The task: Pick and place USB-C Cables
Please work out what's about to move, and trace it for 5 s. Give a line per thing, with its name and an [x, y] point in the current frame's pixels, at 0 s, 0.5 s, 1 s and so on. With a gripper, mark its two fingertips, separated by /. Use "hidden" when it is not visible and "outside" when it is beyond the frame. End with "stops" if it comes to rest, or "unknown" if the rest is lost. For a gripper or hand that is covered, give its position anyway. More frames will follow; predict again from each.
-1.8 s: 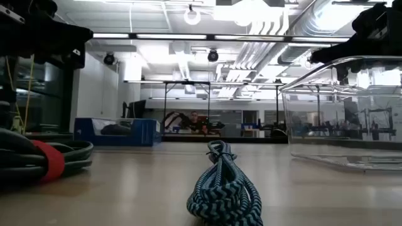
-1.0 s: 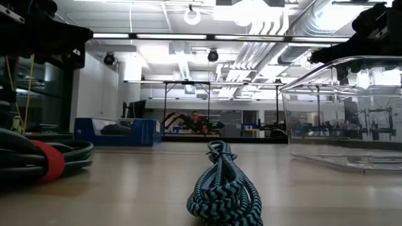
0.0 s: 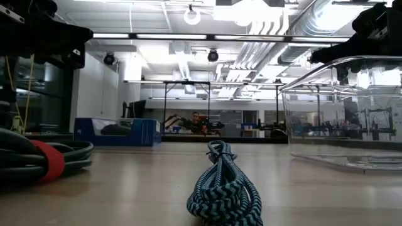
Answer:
robot's left gripper: [93, 36]/[93, 36] [93, 36]/[93, 36] [93, 36]/[93, 36] [93, 36]/[93, 36] [93, 36]/[93, 36] [93, 36]/[93, 36] [92, 6]/[92, 6] outside outside outside [30, 104]/outside

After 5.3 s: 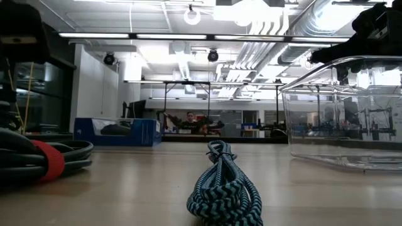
robot's left gripper: [5, 148]/outside [2, 180]/outside [6, 184]/outside [9, 187]/outside outside outside outside outside outside outside outside

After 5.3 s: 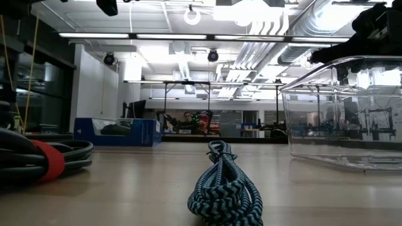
coiled black USB-C cable: [130, 0] [130, 1] [136, 2] [137, 3] [137, 4] [139, 5] [156, 8] [193, 8] [204, 8] [215, 9] [217, 10]
robot's right gripper: [313, 56]/[313, 56] [313, 41]/[313, 41] [300, 9]/[300, 9] outside outside outside outside outside outside outside outside

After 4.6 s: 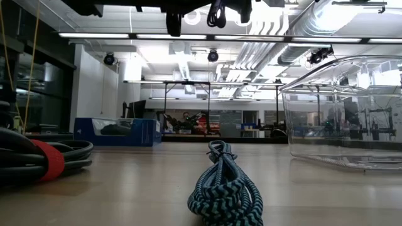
coiled black USB-C cable: [217, 9] [217, 11] [216, 12] [216, 14] [226, 15] [267, 12] [308, 9] [330, 11] [353, 23] [349, 78] [352, 102]
robot's left gripper: outside outside outside [221, 3]/outside [214, 2]/outside outside outside stops
robot's right gripper: outside outside outside outside outside outside outside outside/[303, 1] [365, 55]/[364, 56] [365, 104]/[365, 104] [378, 129]/[377, 129]

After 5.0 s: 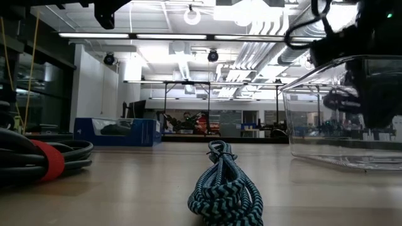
coiled black USB-C cable: [352, 102] [346, 117] [345, 117] [350, 104] [355, 102] [355, 65] [379, 72] [385, 84] [391, 81] [394, 66] [390, 67]
clear plastic container: [353, 112] [352, 103] [354, 101] [358, 110] [361, 109] [361, 110] [361, 110] [364, 110] [369, 109] [374, 108] [374, 108]
robot's right gripper: [378, 129]/[377, 129] [367, 148]/[366, 148] [368, 142]/[367, 142] [389, 131]/[388, 131] [381, 132]/[380, 132] [376, 94]/[375, 95] outside outside outside outside outside

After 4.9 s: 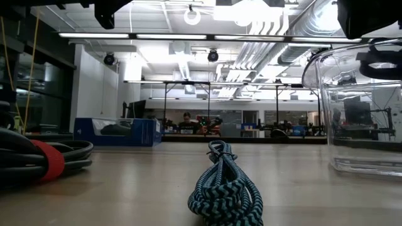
coiled black USB-C cable: [391, 65] [389, 78] [393, 94] [389, 121] [381, 153] stops
robot's right gripper: outside outside outside outside outside [370, 62]/[365, 69] [287, 36]/[290, 37] [251, 55]/[253, 59] [248, 8]/[246, 17] stops

